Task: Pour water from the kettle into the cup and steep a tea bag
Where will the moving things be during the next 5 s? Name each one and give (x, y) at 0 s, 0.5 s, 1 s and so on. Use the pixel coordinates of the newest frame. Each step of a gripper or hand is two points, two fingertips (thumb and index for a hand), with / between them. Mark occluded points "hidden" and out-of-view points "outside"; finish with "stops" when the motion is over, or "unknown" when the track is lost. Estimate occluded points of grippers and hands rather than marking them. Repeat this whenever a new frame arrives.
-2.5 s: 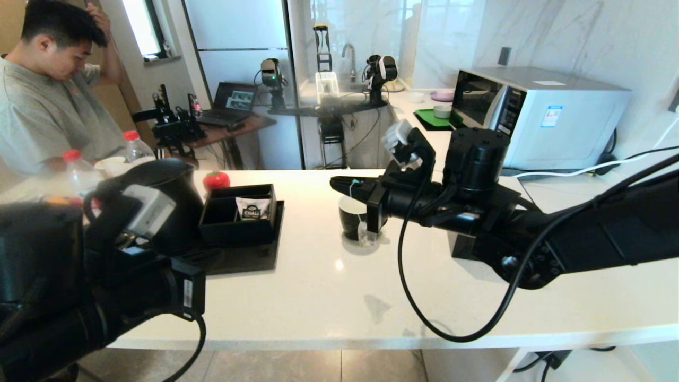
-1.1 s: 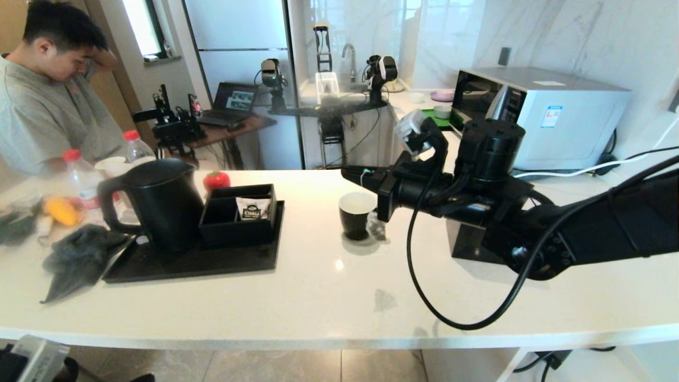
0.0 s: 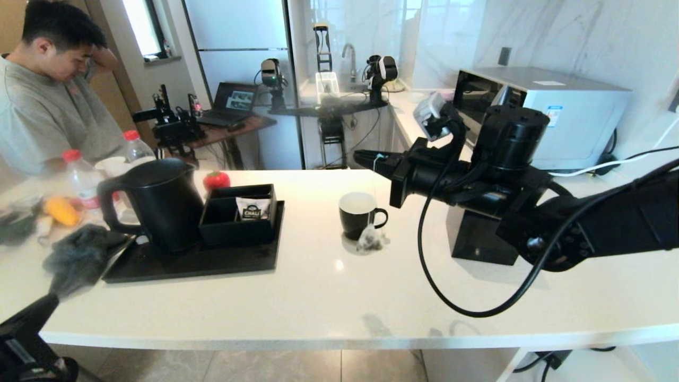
tea bag: (369, 239) (364, 242) (368, 235) (394, 208) (396, 203) (374, 231) (382, 220) (380, 200) (371, 188) (375, 219) (378, 217)
human hand on the right: (93, 56)/(85, 49) (93, 57)/(85, 49) (93, 57)/(85, 50) (93, 57)/(85, 50) (93, 57)/(86, 49) (93, 57)/(86, 49) (93, 60)/(88, 50) (94, 63)/(94, 53) (99, 67)/(106, 59) (117, 84)/(131, 85) (129, 117)/(138, 120)
robot's left gripper: (54, 291)/(56, 290) (18, 346)/(20, 345) (3, 372)/(6, 372) (42, 381)/(44, 381) outside outside outside stops
robot's right gripper: (357, 146)/(358, 145) (359, 140)/(360, 139) (366, 137)/(367, 136) (370, 135)/(370, 135) (375, 136)/(375, 135) (376, 138)/(377, 137) (380, 129)/(381, 129) (382, 99)/(383, 99) (367, 104)/(368, 103) (361, 143)/(362, 142) (364, 142)/(364, 142)

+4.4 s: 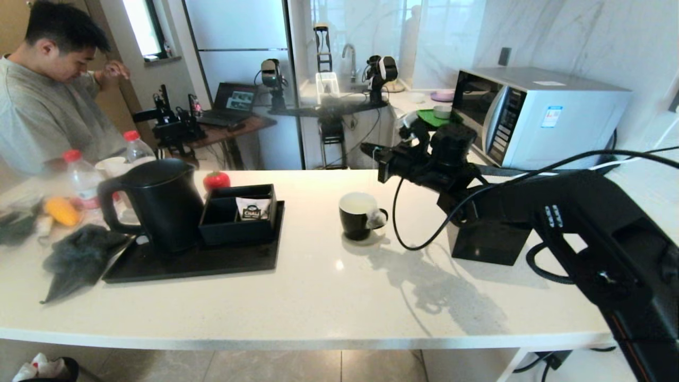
tea bag: (375, 220) (378, 219) (376, 209) (373, 199) (368, 194) (363, 202) (363, 206) hidden hidden hidden hidden
human hand on the right: (115, 76)/(129, 77) (128, 114)/(137, 117) outside outside outside outside outside outside outside outside (159, 131)/(170, 136)
robot's right gripper: (362, 138)/(363, 137) (363, 146)/(364, 146) (365, 132)/(366, 132) (366, 118)/(367, 118) (363, 114)/(364, 113) (353, 127)/(354, 127) (351, 143)/(352, 143) (350, 160)/(350, 160) (351, 155)/(352, 154) (355, 122)/(356, 121) (353, 138)/(354, 137)

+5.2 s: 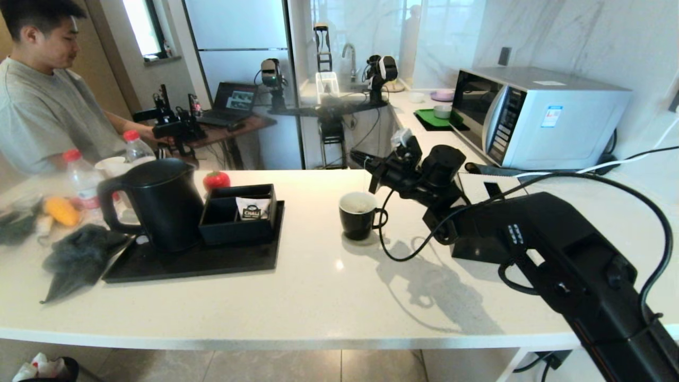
tea bag: hidden hidden (363, 204) (362, 206) (361, 208) (361, 209) hidden hidden (366, 201) (368, 198) (396, 183)
robot's right gripper: (352, 146)/(353, 146) (351, 160)/(351, 159) (355, 131)/(355, 131) (357, 120)/(357, 119) (356, 124)/(356, 124) (353, 141)/(354, 140) (351, 160)/(351, 160) (360, 143)/(361, 142) (365, 129)/(366, 128) (368, 124)/(369, 124) (388, 107)/(389, 106)

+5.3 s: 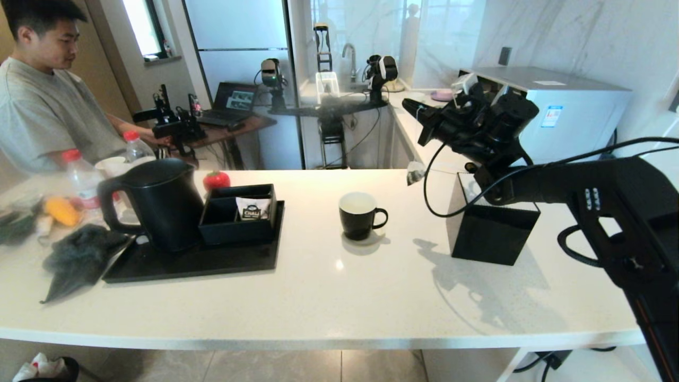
tea bag: (415, 173) (447, 160) (466, 154) (483, 166) (492, 182) (493, 190) stops
human hand on the right: (161, 133)/(172, 139) (161, 133)/(172, 139) (150, 111)/(154, 106) (157, 91)/(164, 84) (162, 92)/(169, 86) (161, 92)/(168, 86) (160, 91)/(167, 85) (159, 90)/(167, 83) (157, 87)/(165, 80) (151, 82)/(159, 75) (141, 78)/(149, 70)
human hand on the left: outside outside outside outside outside outside outside (107, 152)/(119, 156) (76, 163)/(78, 173) (58, 174)/(51, 187) (76, 171)/(74, 182)
robot's right gripper: (407, 94)/(408, 93) (449, 73)/(450, 72) (480, 68)/(481, 67) (496, 82)/(497, 82) (507, 101)/(508, 100) (507, 116)/(508, 116) (501, 143)/(502, 142) (499, 149)/(500, 148) (507, 145)/(512, 142) (530, 150)/(557, 139) (534, 173)/(568, 157)

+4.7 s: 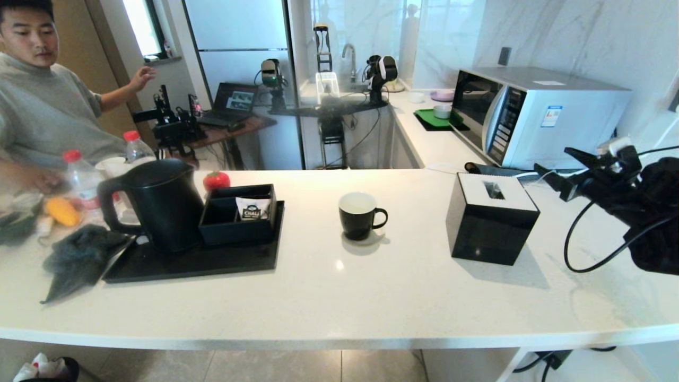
paper cup: (114, 172) (114, 172) (114, 159) (115, 128) (120, 117) (113, 116) (109, 115) (114, 115) (123, 119) (119, 138) (116, 166)
human hand on the right: (147, 80)/(155, 72) (136, 76)/(143, 67) (133, 80)/(140, 72) (132, 86)/(139, 77) (128, 92)/(138, 84) outside (99, 109)/(105, 106) (102, 110)/(109, 107) (106, 113)/(114, 111) (114, 124)/(124, 125) (115, 129)/(124, 132)
human hand on the left: (62, 176)/(54, 188) (88, 166)/(91, 177) (98, 152)/(109, 160) (103, 121)/(116, 126) (112, 110)/(124, 115) (112, 110)/(124, 113) (111, 109)/(124, 111) (114, 111)/(127, 114) (120, 115)/(134, 117) (108, 131)/(122, 136) (96, 160)/(106, 167)
robot's right gripper: (537, 159)/(569, 145) (528, 188)/(564, 171) (522, 213)/(557, 196) (533, 220)/(570, 204) (541, 219)/(579, 203) (563, 206)/(590, 196) (595, 189)/(596, 189) (624, 186)/(625, 186) (668, 207)/(670, 206) outside outside

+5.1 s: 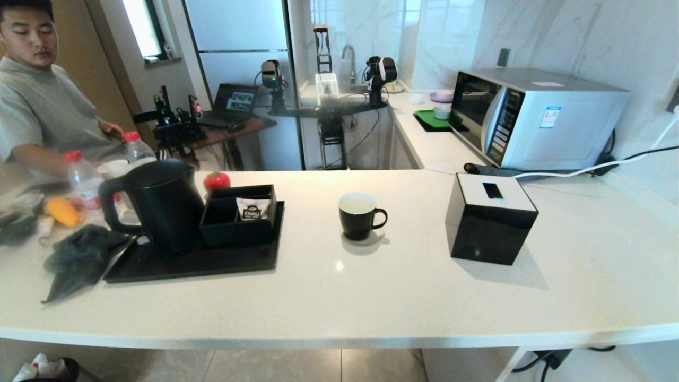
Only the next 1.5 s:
human hand on the right: (115, 129)/(123, 134) (89, 77)/(84, 69) (119, 92)/(122, 90) (152, 111)/(161, 115)
human hand on the left: (93, 168)/(102, 176) (110, 126)/(122, 130) (151, 110)/(162, 115) (191, 98)/(202, 102)

